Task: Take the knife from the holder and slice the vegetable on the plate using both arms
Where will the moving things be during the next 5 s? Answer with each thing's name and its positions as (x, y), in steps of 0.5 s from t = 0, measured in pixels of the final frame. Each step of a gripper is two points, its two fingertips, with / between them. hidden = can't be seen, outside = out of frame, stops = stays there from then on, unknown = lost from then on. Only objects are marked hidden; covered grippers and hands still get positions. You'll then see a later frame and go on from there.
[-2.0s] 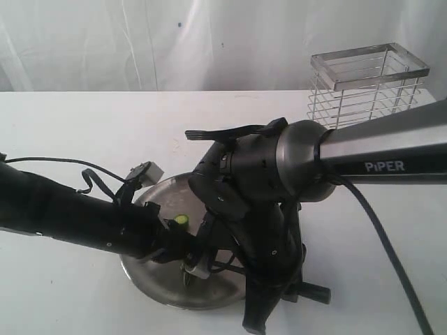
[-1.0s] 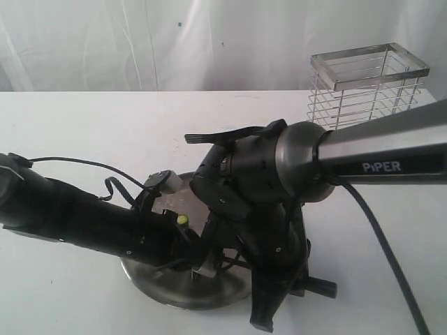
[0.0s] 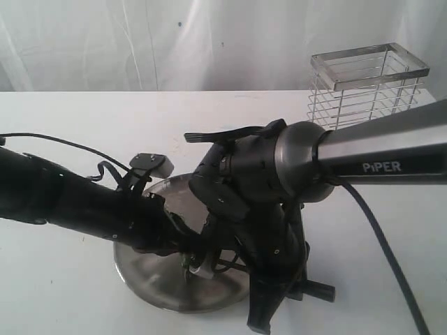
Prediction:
black knife: (256, 271) (256, 272) (252, 271) (243, 266) (232, 264) (227, 265) (224, 267) (225, 269) (223, 274) (222, 278) (225, 279)
round steel plate: (196, 242) (197, 242) (198, 242) (198, 241) (198, 241) (193, 244) (189, 247) (187, 247) stops
green cucumber with stem: (189, 260) (189, 260) (189, 262) (190, 264) (190, 264) (189, 267) (189, 269) (187, 271) (182, 275) (178, 279) (176, 281)
cucumber slice: hidden (177, 224) (177, 224) (177, 224) (177, 224) (174, 225) (170, 227) stops
robot's left gripper: (200, 247)/(206, 249) (173, 255)/(180, 258) (175, 269)/(182, 272) (179, 269)/(186, 271) (179, 269)/(186, 271) (176, 262)/(183, 264) (161, 243)/(168, 247) (165, 259)/(172, 262) (164, 237)/(171, 240) (165, 234)/(172, 237) (160, 244)/(167, 247)
robot's right gripper: (296, 305)/(299, 291) (295, 306)/(298, 292) (293, 307)/(296, 293) (284, 300)/(287, 287) (272, 296)/(275, 283) (269, 295)/(271, 282) (265, 298)/(268, 286) (270, 299)/(273, 286) (268, 302)/(270, 289) (264, 310)/(267, 297) (267, 313)/(269, 300)

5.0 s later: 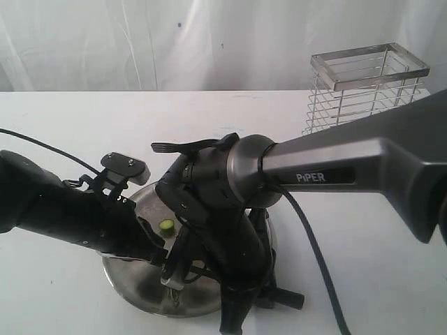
black knife: (225, 279) (211, 265) (214, 263) (218, 260) (209, 259) (210, 258) (212, 259) (214, 258) (224, 256) (218, 259) (216, 261)
round steel plate: (185, 247) (177, 239) stops
green cucumber with stem: (176, 281) (170, 274) (175, 270) (180, 267) (180, 265) (180, 265) (182, 265) (184, 264) (193, 260) (187, 261) (184, 263)
cucumber slice: (167, 228) (158, 222) stops
robot's left gripper: (160, 244)/(167, 247) (160, 244)/(167, 247) (160, 244)/(167, 247) (164, 267)/(171, 269) (160, 245)/(167, 248) (160, 248)/(175, 254) (155, 241)/(171, 248) (153, 238)/(168, 244) (156, 253)/(172, 258) (154, 270)/(172, 276) (155, 268)/(183, 272)
robot's right gripper: (267, 313)/(269, 300) (254, 296)/(256, 283) (253, 293)/(255, 281) (259, 289)/(261, 277) (252, 290)/(255, 277) (252, 288)/(255, 276) (255, 288)/(258, 275) (255, 288)/(258, 275) (264, 288)/(266, 275) stops

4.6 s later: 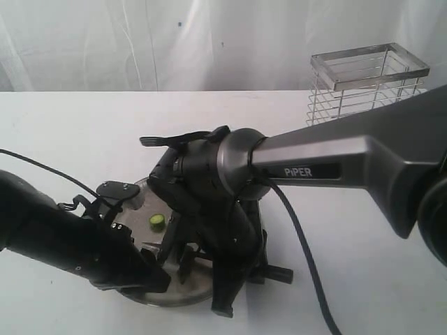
black knife: (217, 260) (216, 261) (219, 264) (231, 266) (243, 261) (247, 254) (247, 254) (247, 255) (247, 255) (248, 254) (250, 251)
green cucumber with stem: (186, 262) (184, 264) (184, 266) (188, 268) (195, 268) (198, 266) (199, 266) (199, 266) (199, 266) (200, 265) (204, 261)
robot's left gripper: (148, 276)/(172, 283) (158, 265)/(184, 269) (120, 253)/(144, 249) (123, 253)/(147, 249) (126, 253)/(149, 249) (132, 253)/(154, 248) (134, 253)/(156, 248) (139, 244)/(157, 240) (174, 236)/(175, 235) (175, 248)/(177, 248) (188, 257)/(190, 257)
robot's right gripper: (259, 289)/(261, 277) (262, 289)/(264, 277) (255, 294)/(258, 282) (275, 298)/(278, 285) (291, 292)/(292, 279) (293, 278)/(294, 265) stops

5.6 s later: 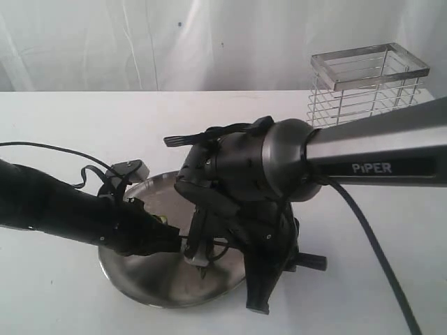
black knife: (247, 248) (248, 255) (248, 258) (249, 258) (249, 258) (249, 258) (251, 251) (267, 259) (292, 282) (276, 287) (242, 262)
round steel plate: (180, 239) (180, 239) (181, 239) (181, 238) (182, 238) (183, 237) (173, 235) (165, 234) stops
green cucumber with stem: (203, 260) (204, 262) (206, 262) (208, 262) (211, 262) (214, 262) (189, 262) (172, 263) (172, 263) (171, 262) (168, 256)
cucumber slice: (161, 223) (161, 223) hidden hidden hidden (163, 222) (155, 218) (149, 215) stops
cucumber slice: hidden hidden hidden hidden hidden (223, 258) (203, 261) (189, 263) (189, 263) (188, 264) (181, 270)
robot's left gripper: (183, 249)/(185, 249) (180, 254)/(182, 254) (179, 256)/(190, 256) (184, 271)/(205, 272) (198, 271)/(218, 272) (190, 272)/(194, 272) (156, 253)/(160, 253) (151, 230)/(158, 231) (142, 246)/(160, 248) (146, 247)/(164, 250) (148, 248)/(167, 250)
robot's right gripper: (291, 277)/(292, 264) (290, 286)/(292, 273) (296, 279)/(297, 266) (295, 281)/(297, 268) (293, 288)/(295, 275) (294, 287)/(296, 274) (296, 277)/(298, 264) (297, 284)/(300, 270) (337, 322)/(340, 307) (330, 321)/(330, 306) (293, 288)/(293, 274)

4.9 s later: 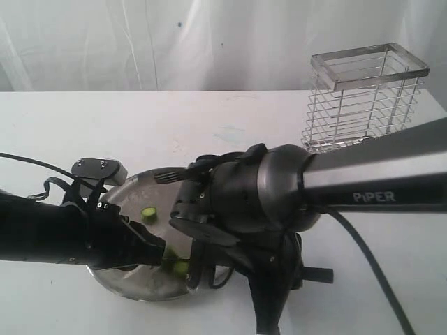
black knife: (248, 267) (220, 242) (230, 230) (210, 214) (174, 209) (164, 234) stops
green cucumber with stem: (170, 259) (162, 246) (163, 247) (163, 247) (162, 248) (159, 251) (160, 254) stops
cucumber slice: (182, 269) (177, 274) (177, 273) (177, 273) (177, 273) (174, 274) stops
robot's left gripper: (146, 247)/(165, 250) (153, 256)/(171, 259) (133, 227)/(152, 229) (93, 180)/(113, 180) (84, 211)/(102, 213) (83, 219)/(99, 219) (53, 224)/(55, 224) (42, 232)/(43, 233) stops
robot's right gripper: (299, 293)/(299, 279) (275, 266)/(275, 253) (271, 265)/(275, 252) (225, 257)/(233, 249) (181, 244)/(190, 239) (169, 246)/(190, 237) (189, 170)/(189, 170) (296, 179)/(296, 178) (364, 135)/(364, 135) (376, 199)/(376, 199) (412, 278)/(412, 278)

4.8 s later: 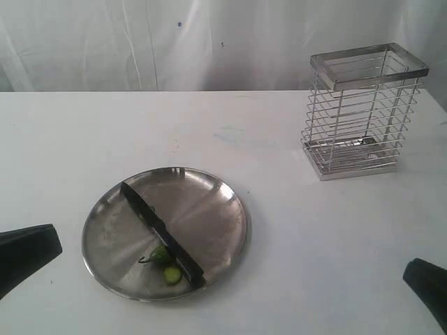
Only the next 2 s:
robot's left gripper: (42, 232)/(43, 233) (42, 232)/(43, 233) (39, 236)/(40, 237) (9, 287)/(11, 288) (1, 288)/(3, 289)
robot's right gripper: (406, 270)/(406, 269) (407, 296)/(407, 295) stops

